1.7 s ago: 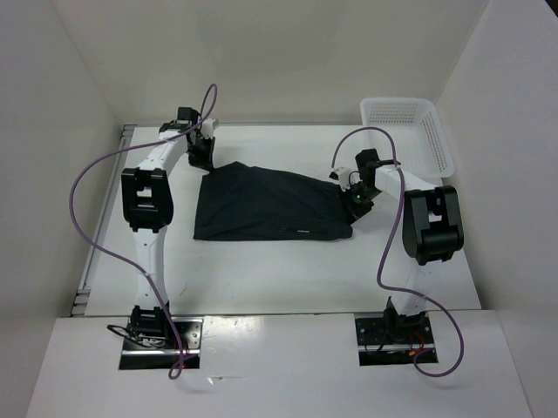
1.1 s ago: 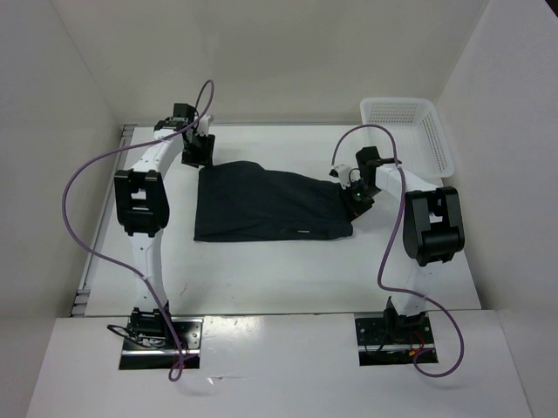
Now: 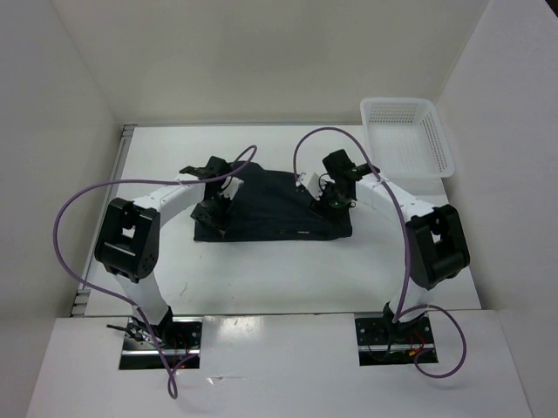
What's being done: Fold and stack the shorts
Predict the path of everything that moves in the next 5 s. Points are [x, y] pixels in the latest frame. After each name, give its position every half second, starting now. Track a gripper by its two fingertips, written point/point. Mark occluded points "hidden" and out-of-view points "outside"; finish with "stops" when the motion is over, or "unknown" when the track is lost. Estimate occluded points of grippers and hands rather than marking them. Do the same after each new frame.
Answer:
dark shorts: [263, 205] [262, 203] [260, 199] [259, 198] [257, 197] [256, 196] [256, 195] [256, 193] [255, 197] [254, 204] [254, 204]
robot's left gripper: [206, 226]/[224, 234] [209, 230]/[219, 234] [210, 221]/[210, 221] [202, 202]/[203, 202] [196, 220]/[208, 225] [202, 210]/[216, 215] [211, 209]/[211, 209] [191, 161]/[191, 161] [183, 226]/[183, 226] [186, 240]/[193, 242] [184, 214]/[194, 215]
robot's right gripper: [327, 226]/[334, 211] [334, 230]/[335, 228] [332, 209]/[332, 209] [332, 161]/[332, 161] [325, 217]/[325, 217] [323, 216]/[323, 216] [320, 214]/[320, 214] [328, 158]/[328, 158] [317, 213]/[317, 213] [316, 234]/[317, 224] [333, 215]/[350, 206]

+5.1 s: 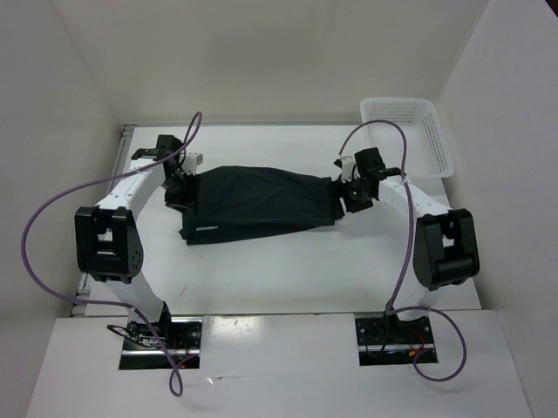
dark shorts: [254, 204] [254, 204] [251, 204] [247, 203] [247, 203] [246, 202] [243, 201] [251, 200] [267, 196] [262, 200] [251, 202]
robot's left gripper: [186, 212]/[197, 213] [183, 228]/[194, 229] [181, 230]/[194, 230] [171, 215]/[186, 214] [172, 216]/[186, 215] [173, 220]/[187, 219] [172, 220]/[187, 219] [169, 203]/[189, 200] [193, 201]/[205, 200] [225, 196]/[227, 196] [226, 194]/[226, 194]
robot's right gripper: [332, 216]/[350, 210] [325, 212]/[343, 214] [330, 217]/[330, 217] [321, 216]/[334, 217] [315, 214]/[332, 217] [316, 217]/[330, 217] [320, 215]/[320, 215] [330, 202]/[330, 202] [346, 179]/[346, 179] [279, 177]/[279, 177] [232, 196]/[232, 196]

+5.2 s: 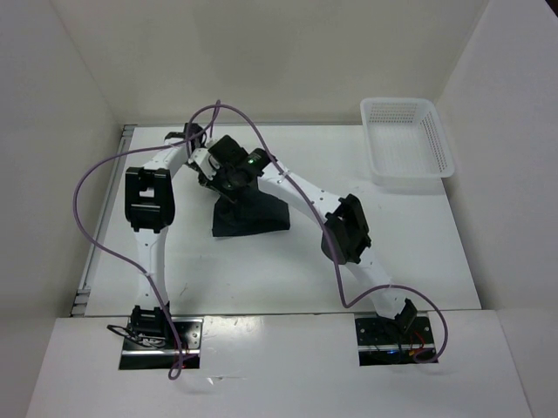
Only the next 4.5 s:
dark shorts: [248, 201] [247, 199] [247, 199] [248, 200] [252, 205] [255, 211] stops
robot's left gripper: [226, 193]/[226, 193] [193, 177]/[207, 176] [193, 172]/[210, 172] [217, 215]/[224, 215] [219, 222]/[225, 222] [212, 232]/[231, 231] [179, 167]/[203, 169] [131, 196]/[159, 191] stops
robot's right gripper: [224, 199]/[224, 199] [201, 204]/[211, 188] [257, 215]/[267, 198] [275, 230]/[281, 220] [284, 226]/[284, 226] [286, 247]/[299, 225] [326, 161]/[352, 145] [385, 170]/[417, 163] [386, 196]/[418, 189] [383, 202]/[415, 194]

